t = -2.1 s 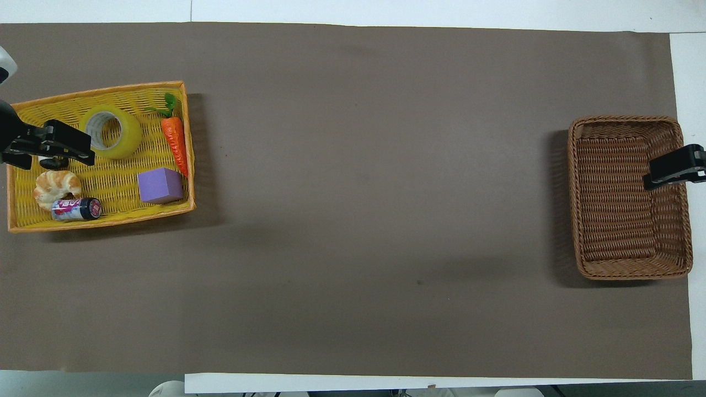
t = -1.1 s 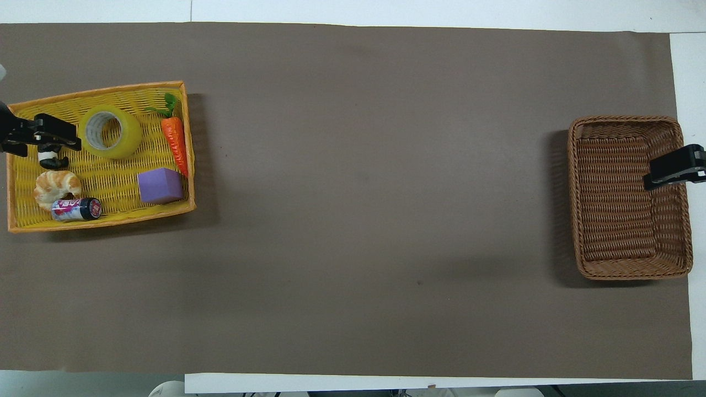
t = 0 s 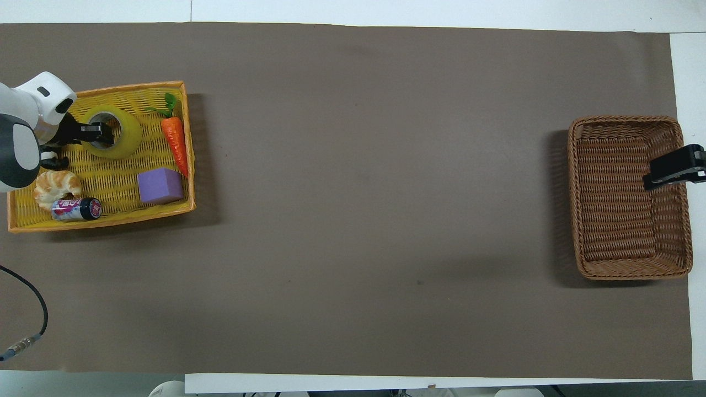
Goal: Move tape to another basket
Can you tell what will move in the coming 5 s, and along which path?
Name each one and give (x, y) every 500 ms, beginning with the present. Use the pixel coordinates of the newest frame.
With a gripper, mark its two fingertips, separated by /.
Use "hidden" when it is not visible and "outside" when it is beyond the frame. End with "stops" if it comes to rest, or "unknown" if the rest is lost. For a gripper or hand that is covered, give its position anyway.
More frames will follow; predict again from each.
yellow tape roll: (111, 132) (112, 132) (119, 129) (140, 109) (260, 131) (292, 135) stops
robot's left gripper: (109, 138)/(85, 141) (111, 138)/(90, 140) (106, 135)/(97, 135) (130, 115)/(120, 117) (261, 141)/(251, 145) (277, 147)/(267, 150) (276, 146)/(266, 150) (276, 146)/(266, 150) (276, 147)/(266, 150) stops
robot's right gripper: outside/(649, 183) outside/(649, 183) outside/(649, 183) outside/(649, 183) outside/(649, 183) outside/(649, 183) (614, 163)/(576, 156) (434, 139)/(412, 118) (352, 143)/(335, 114) (323, 154)/(304, 127) (317, 156)/(298, 130)

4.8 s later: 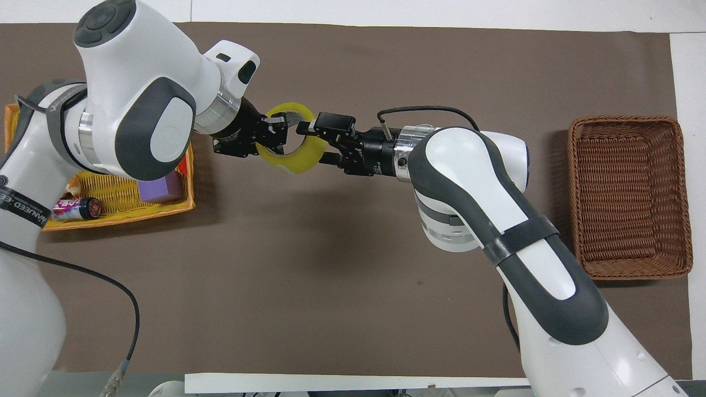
yellow tape roll: (292, 138) (292, 141) (293, 140) (308, 133) (438, 118) (608, 154) (649, 194) (626, 198) stops
robot's left gripper: (279, 150)/(269, 153) (279, 153)/(269, 156) (284, 148)/(261, 156) (204, 110)/(157, 127) (66, 100)/(19, 119) (72, 104)/(24, 121) (74, 130)/(15, 142) (87, 141)/(27, 151) (81, 144)/(20, 154) (81, 156)/(19, 166) (83, 157)/(22, 167)
robot's right gripper: (319, 156)/(299, 130) (309, 149)/(297, 134) (310, 150)/(297, 135) (313, 149)/(301, 135) (441, 123)/(432, 111) (626, 164)/(625, 156) (660, 202)/(661, 198) (638, 205)/(637, 202) (649, 203)/(644, 201) (699, 161)/(670, 175) outside/(666, 175)

